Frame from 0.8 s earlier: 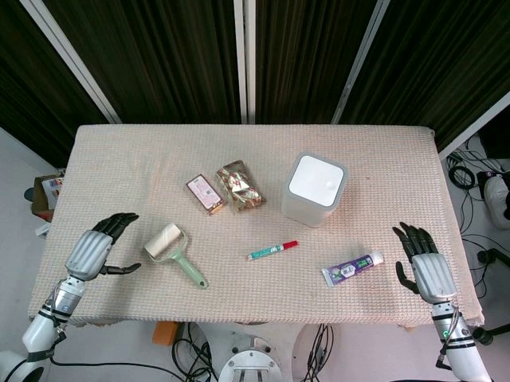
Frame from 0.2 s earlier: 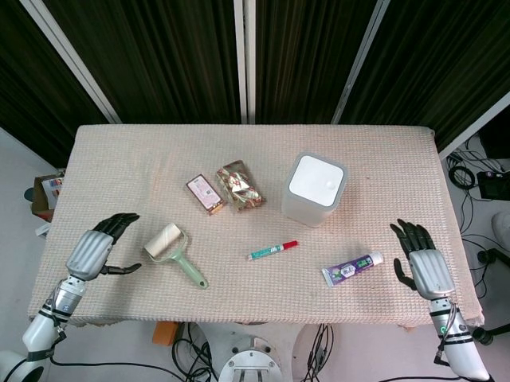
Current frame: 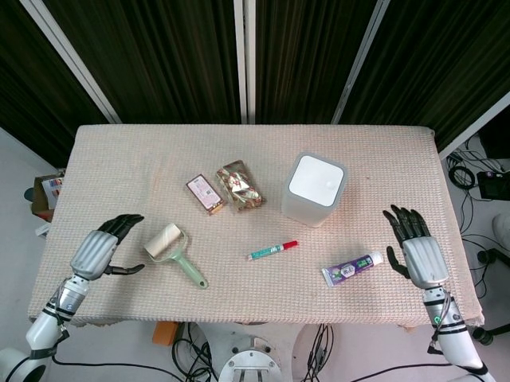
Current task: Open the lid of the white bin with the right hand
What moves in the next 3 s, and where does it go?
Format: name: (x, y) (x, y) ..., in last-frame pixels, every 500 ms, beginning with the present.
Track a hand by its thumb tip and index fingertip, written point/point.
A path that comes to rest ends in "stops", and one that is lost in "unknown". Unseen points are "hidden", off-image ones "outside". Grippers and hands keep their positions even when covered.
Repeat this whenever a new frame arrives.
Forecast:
left robot hand: (144, 265)/(144, 217) (146, 266)/(146, 218) (145, 266)/(144, 218) (144, 266)/(143, 218) (143, 265)/(142, 217) (135, 263)/(132, 214) (97, 276)/(82, 227)
right robot hand: (389, 247)/(383, 211) (363, 209)/(345, 176) (346, 213)/(328, 182) (338, 216)/(320, 185) (338, 212)/(321, 181) (368, 222)/(359, 185) (422, 274)/(422, 237)

